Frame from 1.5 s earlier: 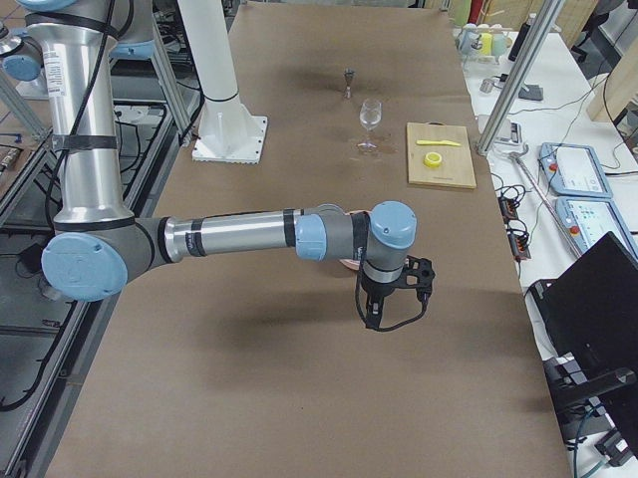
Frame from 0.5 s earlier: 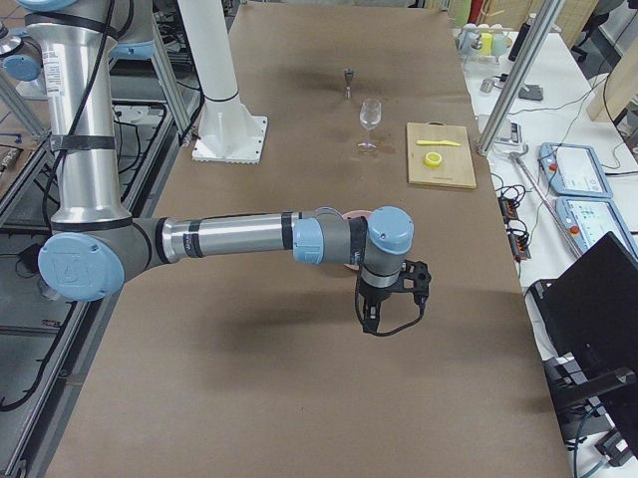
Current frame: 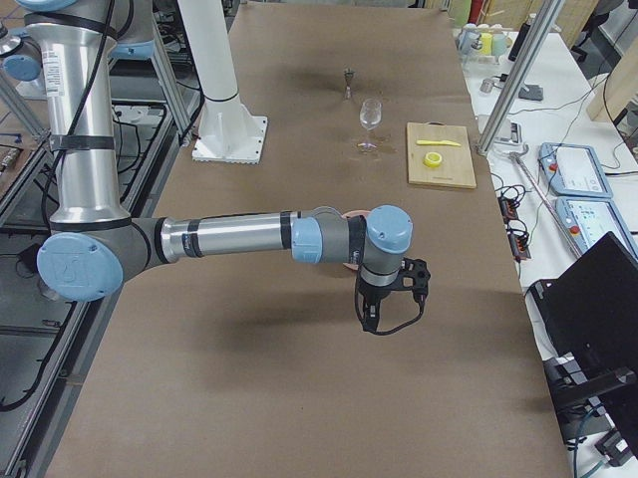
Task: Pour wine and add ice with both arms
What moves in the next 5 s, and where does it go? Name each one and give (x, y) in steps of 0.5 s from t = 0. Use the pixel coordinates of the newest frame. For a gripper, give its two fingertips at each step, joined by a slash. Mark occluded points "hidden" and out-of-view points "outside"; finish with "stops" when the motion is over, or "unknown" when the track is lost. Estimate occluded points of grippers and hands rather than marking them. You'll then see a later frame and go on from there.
robot's left gripper: outside outside outside outside (379, 3)/(377, 11) (365, 35)/(366, 44) (350, 61)/(353, 72) (337, 73)/(340, 84) (332, 74)/(336, 87) (334, 73)/(340, 85) (337, 78)/(344, 88)

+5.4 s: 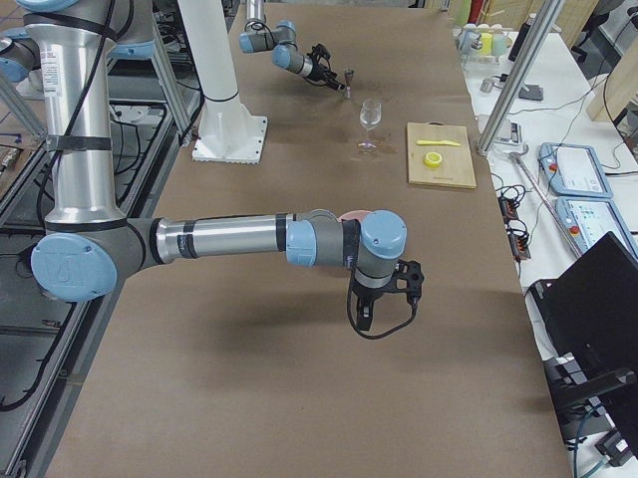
steel jigger: (349, 83) (349, 83) (349, 83) (349, 83) (349, 83) (349, 83) (349, 82) (354, 70) (359, 63) (365, 55) (364, 58)
robot's left gripper: (340, 78)/(347, 88) (342, 81)/(348, 92) (343, 81)/(350, 92) (347, 79)/(353, 91) (351, 78)/(357, 88) (353, 81)/(358, 90) (357, 83)/(359, 86) (361, 72)/(363, 75) (368, 63)/(370, 66) (375, 58)/(376, 60) (378, 59)/(377, 61)

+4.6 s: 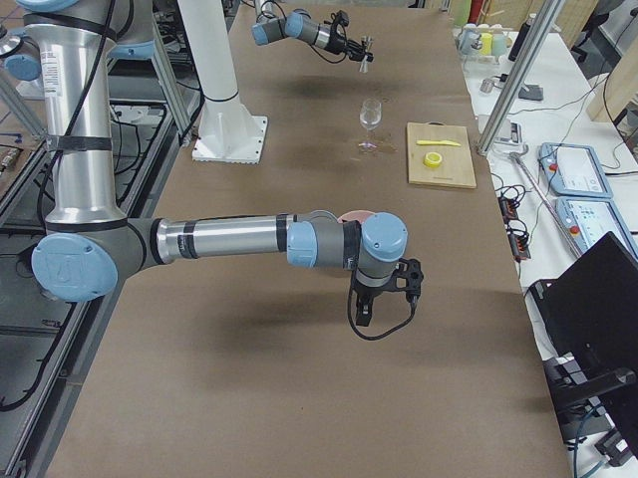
steel jigger: (366, 54) (363, 59) (360, 65) (358, 69) (358, 72) (358, 74) (360, 75) (363, 76) stops
robot's left gripper: (376, 58)/(376, 61) (378, 59)/(377, 62) (369, 73)/(368, 76) (366, 79)/(363, 82) (366, 80)/(364, 84) (366, 82)/(362, 86) (367, 83)/(363, 88) (372, 83)/(368, 87) (372, 82)/(368, 87) (371, 78)/(367, 82) (373, 73)/(369, 78)

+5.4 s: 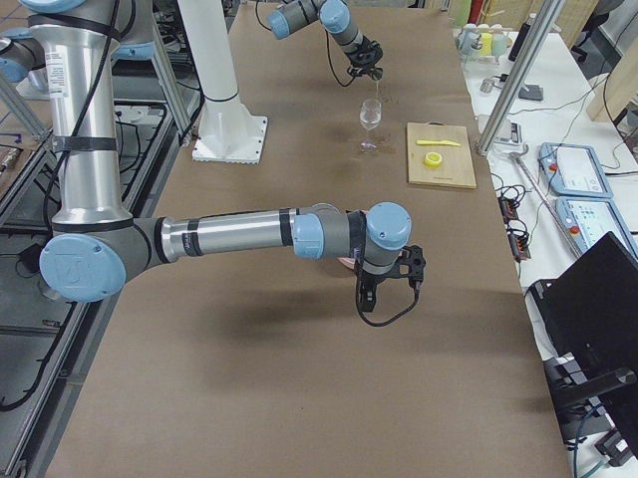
steel jigger: (367, 72) (369, 72) (372, 69) (374, 60) (377, 52) (381, 49) (386, 48) (391, 48) (390, 51) (388, 56) (383, 61)
robot's left gripper: (376, 71)/(371, 76) (380, 68)/(375, 72) (379, 67)/(375, 72) (378, 59)/(374, 64) (386, 51)/(383, 56) (386, 53)/(383, 58) (391, 51)/(390, 55) (398, 53)/(398, 56) (400, 53)/(400, 56) (395, 62)/(395, 64) (389, 67)/(390, 70)

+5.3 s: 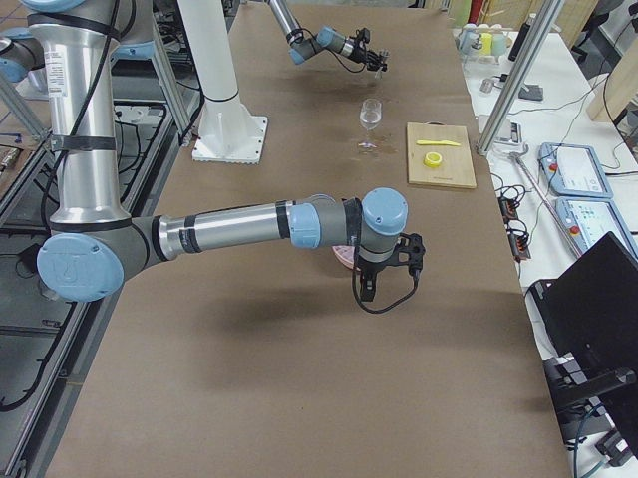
robot's left gripper: (389, 68)/(389, 71) (389, 68)/(389, 71) (389, 67)/(389, 72) (389, 66)/(389, 73) (384, 62)/(384, 74) (377, 62)/(375, 73) (365, 60)/(362, 71) (350, 58)/(346, 69) (351, 47)/(349, 57) (366, 21)/(364, 31) outside/(374, 10)
robot's right gripper: (366, 261)/(365, 295) (366, 261)/(365, 295) (366, 261)/(365, 294) (366, 261)/(365, 294) (365, 261)/(364, 295) (365, 262)/(364, 296) (365, 264)/(364, 297) (366, 258)/(367, 290) (361, 226)/(367, 256) (355, 202)/(363, 227) (359, 206)/(364, 228)

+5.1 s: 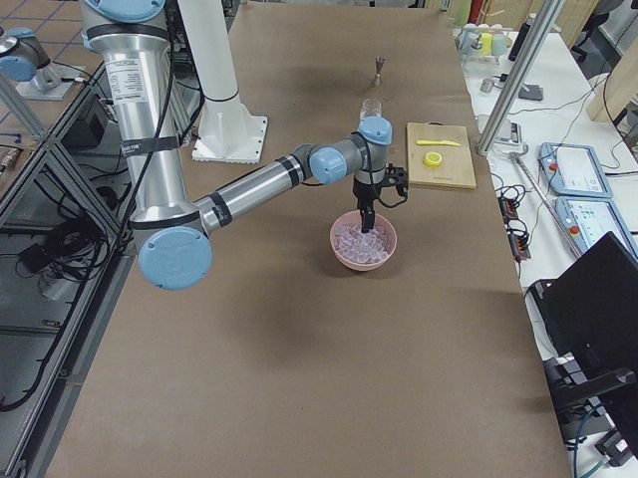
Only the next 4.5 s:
clear ice cube: (365, 247) (365, 247) (365, 247) (365, 247) (365, 247) (365, 247) (365, 246) (370, 229) (375, 211) (378, 199)
robot's right gripper: (361, 211)/(365, 233) (370, 217)/(371, 239) (373, 220)/(374, 242) (371, 225)/(371, 245) (369, 226)/(369, 244) (366, 228)/(367, 246) (365, 233)/(365, 250) (366, 237)/(366, 246) (371, 224)/(371, 231) (383, 178)/(384, 186)

